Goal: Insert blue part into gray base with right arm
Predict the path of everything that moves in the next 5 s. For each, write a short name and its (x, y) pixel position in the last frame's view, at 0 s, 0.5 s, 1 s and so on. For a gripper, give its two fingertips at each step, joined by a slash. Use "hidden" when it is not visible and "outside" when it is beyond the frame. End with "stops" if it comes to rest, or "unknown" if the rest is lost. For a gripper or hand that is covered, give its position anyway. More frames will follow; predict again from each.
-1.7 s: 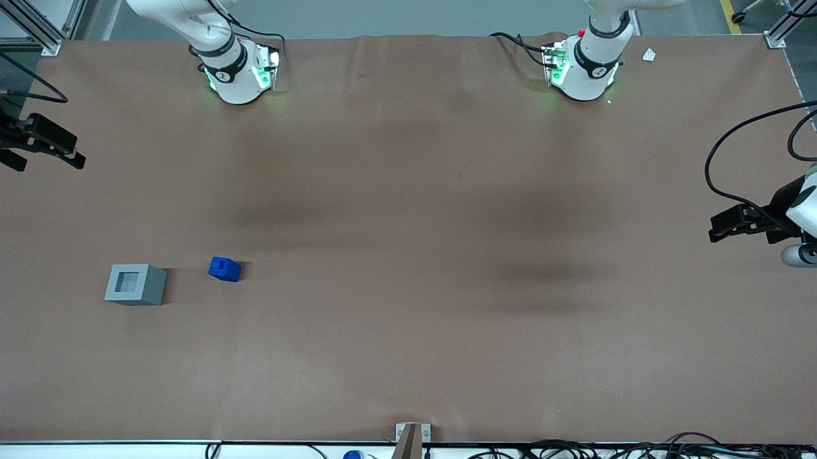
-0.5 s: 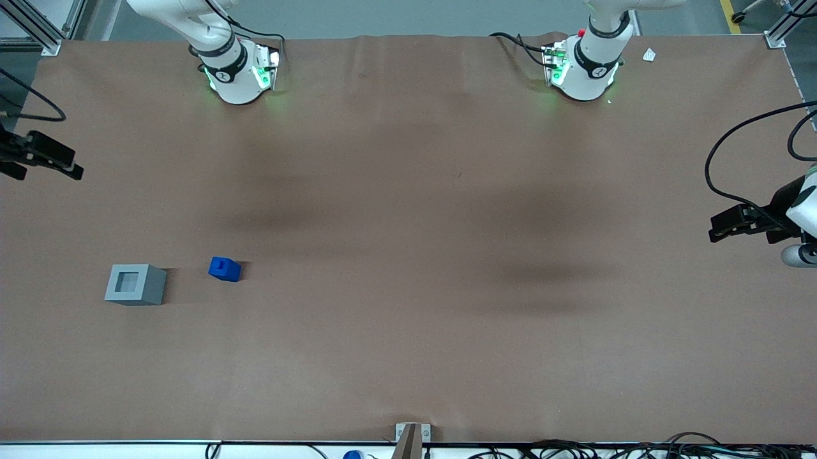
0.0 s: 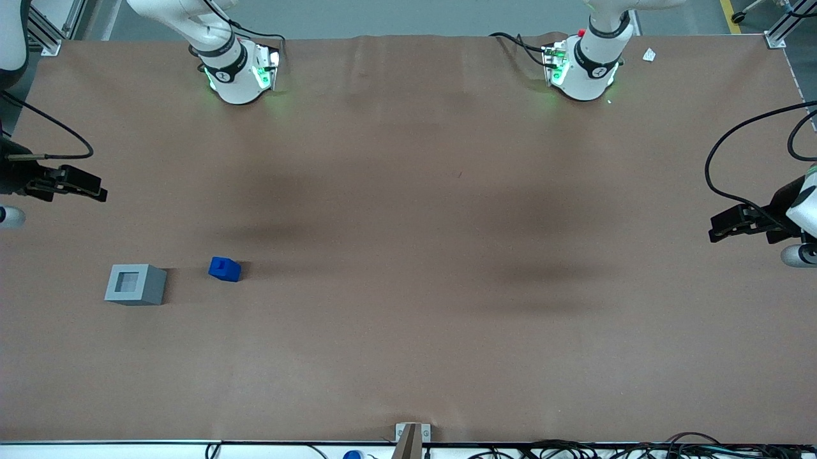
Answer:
gripper: (56, 197)/(105, 197) (66, 213)/(114, 212) (85, 234)/(130, 234) (112, 245)/(153, 245) (142, 246)/(180, 250) (175, 259)/(211, 263) (197, 266)/(231, 268) (203, 265)/(234, 268) (208, 264)/(234, 266) stops

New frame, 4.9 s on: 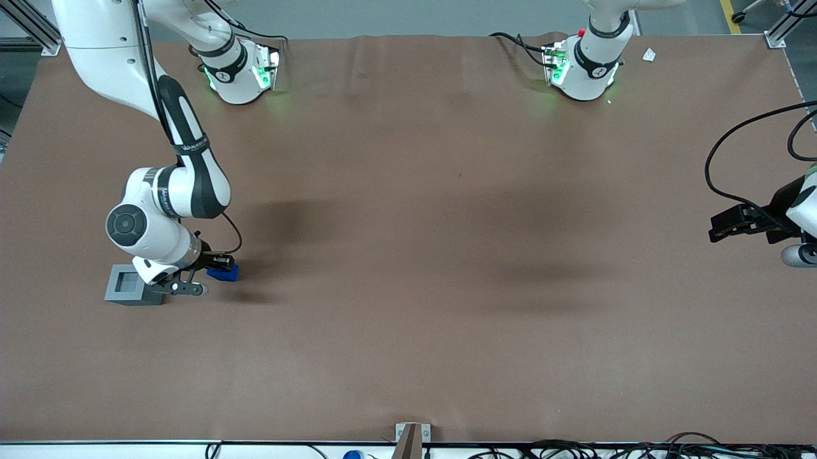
blue part: (225, 269) (182, 263) (139, 257) (104, 254) (101, 263) (97, 271) (101, 275) (107, 278) (111, 279) stops
gripper: (212, 266)/(229, 268) (190, 258)/(209, 260) (120, 251)/(140, 253) (82, 249)/(103, 251) (72, 262)/(93, 263) (82, 268)/(103, 269) (85, 273)/(106, 274) (93, 276)/(114, 277) (97, 277)/(118, 278) stops

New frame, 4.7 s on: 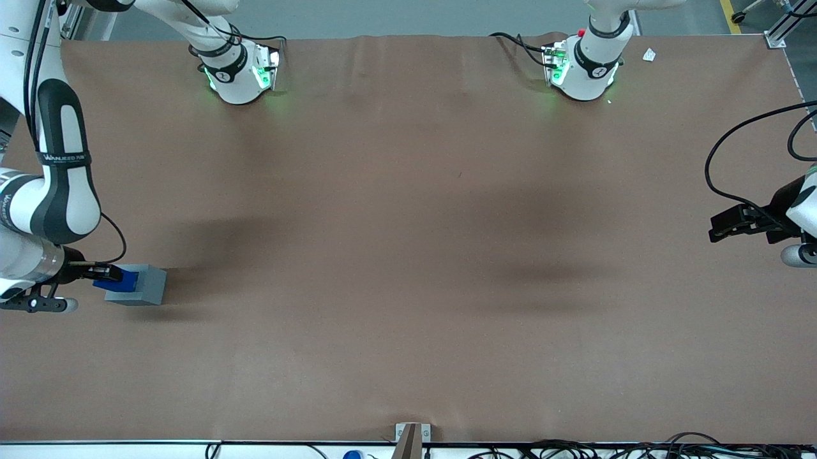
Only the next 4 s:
gripper: (101, 277)/(121, 278) (104, 277)/(124, 278) (106, 277)/(126, 278) (108, 277)/(128, 278) (101, 276)/(135, 278) (81, 283)/(119, 285) (53, 264)/(94, 266) (37, 228)/(81, 232) (48, 196)/(95, 198)

